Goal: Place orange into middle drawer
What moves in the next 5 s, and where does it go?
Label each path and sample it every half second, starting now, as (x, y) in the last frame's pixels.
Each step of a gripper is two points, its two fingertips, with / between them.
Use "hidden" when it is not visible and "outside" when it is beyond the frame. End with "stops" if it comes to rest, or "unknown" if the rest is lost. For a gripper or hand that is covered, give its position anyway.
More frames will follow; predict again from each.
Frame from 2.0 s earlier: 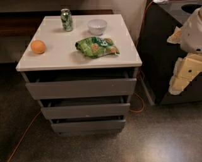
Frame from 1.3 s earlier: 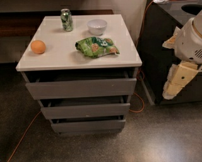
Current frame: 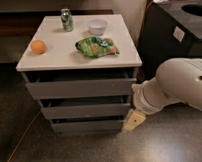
robot gripper: (133, 86)/(125, 131) (131, 89)/(123, 133) (126, 95)/(119, 135) (118, 98)/(114, 134) (112, 103)/(110, 136) (108, 104)/(107, 136) (106, 102)/(105, 131) (106, 100)/(104, 128) (106, 98)/(104, 125) (105, 101)/(103, 118) (104, 105)/(103, 116)

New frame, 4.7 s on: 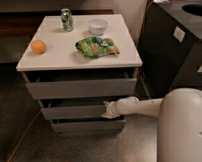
gray wooden drawer: (86, 108) (86, 110) (86, 112) (85, 113) (85, 115) (85, 116) (85, 117) stops
robot gripper: (104, 103)/(102, 116) (104, 106)/(103, 116) (104, 109)/(104, 117) (104, 112)/(104, 119) (104, 115)/(104, 121) (104, 117)/(104, 123) (104, 120)/(103, 126) (103, 122)/(102, 129) stops

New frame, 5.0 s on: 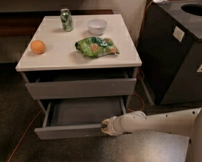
robot gripper: (103, 122)/(102, 129) (102, 123)/(101, 131) (102, 124)/(101, 146) (100, 131)/(99, 161) (95, 151)/(97, 161) (96, 143)/(98, 161) (96, 135)/(99, 161) (98, 127)/(100, 160) (100, 119)/(102, 153) (102, 113)/(102, 143) (103, 113)/(103, 128)

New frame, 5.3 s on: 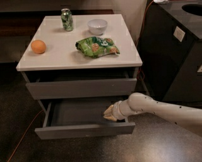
gray wooden drawer: (85, 118) (85, 118) (85, 118) (85, 119) (85, 121) (85, 123) (85, 126) (85, 128) stops
robot gripper: (104, 114)/(104, 117) (105, 113)/(105, 116) (105, 114)/(105, 116) (103, 119)/(103, 121) (101, 123)/(101, 126) (98, 127)/(98, 130) (95, 134)/(95, 136) (92, 138)/(93, 140) (89, 140)/(89, 143) (83, 132)/(84, 136) (80, 115)/(82, 128)

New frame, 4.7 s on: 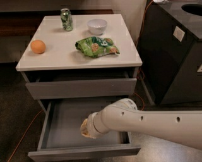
robot gripper: (81, 129)/(82, 134) (80, 108)/(82, 125) (79, 87)/(82, 117) (79, 63)/(82, 106) (79, 43)/(79, 92) (79, 32)/(77, 80) (83, 27)/(78, 71) (84, 19)/(78, 57) (77, 15)/(70, 50) (68, 17)/(61, 49) (59, 18)/(51, 47)

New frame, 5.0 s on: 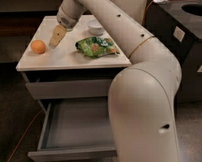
orange fruit: (38, 47) (38, 47) (38, 47) (38, 47) (38, 47) (38, 47) (40, 44) (43, 44) (48, 57) (53, 73) (59, 89)
robot gripper: (59, 18)/(51, 47) (54, 21)/(45, 49) (47, 25)/(37, 51) (41, 29)/(32, 52) (38, 34)/(31, 53) (36, 40)/(32, 53) (37, 40)/(34, 50) (39, 40)/(37, 51) (44, 53)/(42, 65) (50, 69)/(48, 81) (56, 85)/(54, 98)

